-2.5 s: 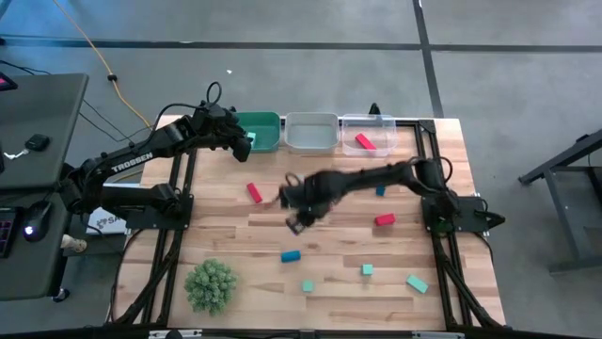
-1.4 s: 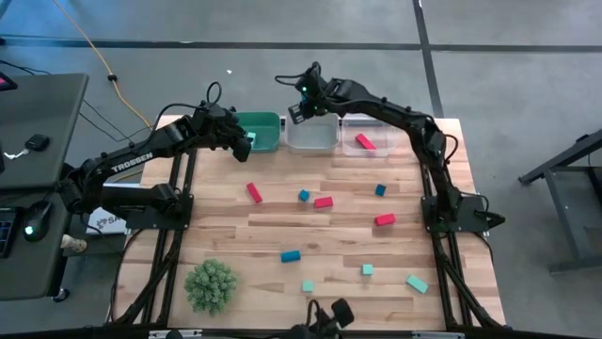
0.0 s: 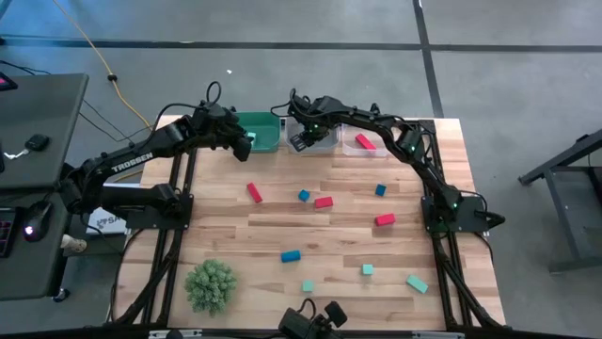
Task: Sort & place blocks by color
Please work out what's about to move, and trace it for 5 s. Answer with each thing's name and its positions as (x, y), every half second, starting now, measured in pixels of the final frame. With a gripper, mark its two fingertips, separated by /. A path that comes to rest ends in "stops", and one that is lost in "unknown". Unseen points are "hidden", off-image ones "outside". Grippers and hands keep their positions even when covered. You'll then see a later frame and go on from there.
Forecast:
robot's right gripper: (309, 142)/(314, 139) (309, 146)/(314, 142) (307, 148)/(315, 143) (308, 142)/(316, 138) (307, 147)/(316, 142) (322, 171)/(329, 163) (332, 189)/(336, 179) (366, 195)/(373, 186) (380, 192)/(389, 185) (384, 199)/(393, 192) (385, 210)/(390, 199)

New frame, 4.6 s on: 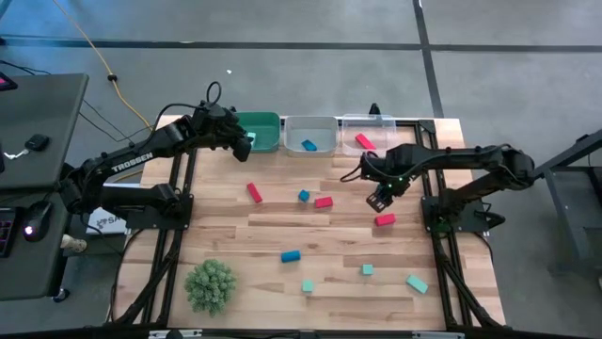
red cylinder block: (385, 219) (385, 219) (385, 219) (384, 220) (382, 222) (380, 223) (377, 203) (374, 167) (371, 132) (370, 128) (372, 141)
robot's right gripper: (384, 202)/(392, 195) (386, 211)/(390, 199) (383, 220)/(382, 205) (383, 225)/(382, 210) (385, 226)/(385, 212) (385, 229)/(386, 223) (352, 216)/(355, 210) (335, 159)/(340, 155) (361, 114)/(367, 111) (368, 132)/(373, 129) (369, 142)/(373, 139)

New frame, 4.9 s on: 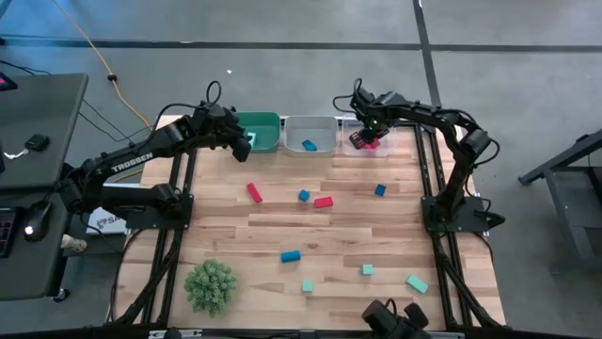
robot's left gripper: (247, 132)/(251, 137) (247, 132)/(251, 137) (247, 132)/(251, 137) (245, 131)/(252, 137) (259, 129)/(266, 138) (270, 123)/(277, 132) (288, 140)/(297, 147) (295, 166)/(304, 173) (296, 180)/(305, 188) (298, 189)/(306, 197) (301, 191)/(309, 199)
robot's right gripper: (368, 140)/(373, 137) (368, 144)/(374, 140) (368, 143)/(375, 139) (358, 117)/(366, 113) (346, 94)/(355, 91) stops

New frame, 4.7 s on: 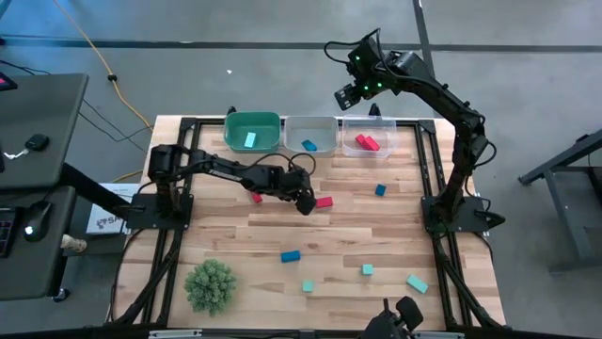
robot's left gripper: (300, 190)/(308, 198) (301, 191)/(309, 198) (304, 195)/(305, 197) (306, 192)/(307, 193) (304, 154)/(304, 155) (305, 126)/(305, 126) (305, 136)/(305, 137) (302, 145)/(303, 146) (302, 146)/(304, 148) (305, 139)/(309, 144) (314, 155)/(316, 161)

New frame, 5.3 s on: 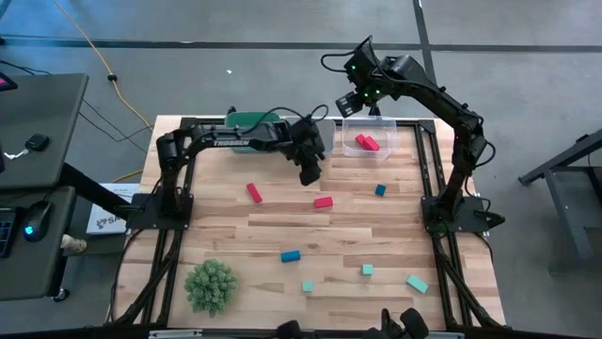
robot's left gripper: (318, 163)/(320, 170) (316, 162)/(318, 169) (321, 152)/(323, 159) (320, 143)/(323, 149) (298, 115)/(301, 123) (278, 113)/(280, 121) stops
robot's right gripper: (351, 104)/(360, 100) (350, 106)/(359, 101) (350, 105)/(359, 101) (348, 115)/(356, 110) (347, 146)/(355, 141) (339, 188)/(347, 181) (345, 228)/(355, 221) (366, 255)/(378, 245) (395, 268)/(405, 256) (409, 284)/(418, 272) (418, 293)/(428, 282)

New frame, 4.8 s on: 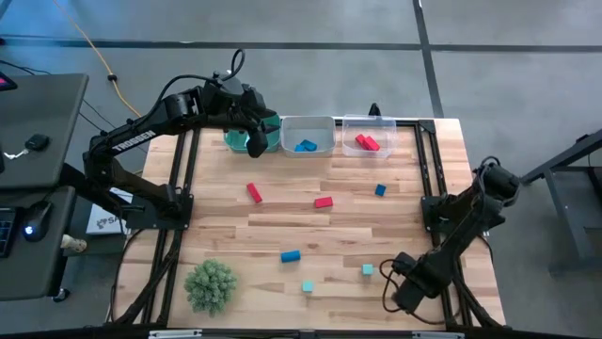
long mint green block: hidden hidden hidden hidden hidden hidden (339, 210) (341, 168) (342, 125) (327, 152) (321, 167)
robot's left gripper: (276, 117)/(279, 125) (276, 117)/(279, 125) (276, 118)/(279, 125) (277, 118)/(280, 126) (276, 119)/(280, 125) (273, 113)/(277, 119) (265, 107)/(269, 114) (259, 97)/(264, 102) (277, 108)/(282, 110) (294, 128)/(299, 131) (304, 153)/(308, 156)
robot's right gripper: (415, 292)/(425, 280) (420, 292)/(429, 281) (418, 293)/(426, 283) (419, 292)/(423, 287) (401, 292)/(405, 289) (355, 266)/(359, 265) (321, 213)/(325, 212) (320, 150)/(324, 146) (336, 134)/(341, 130) (325, 161)/(329, 157) (320, 175)/(323, 171)

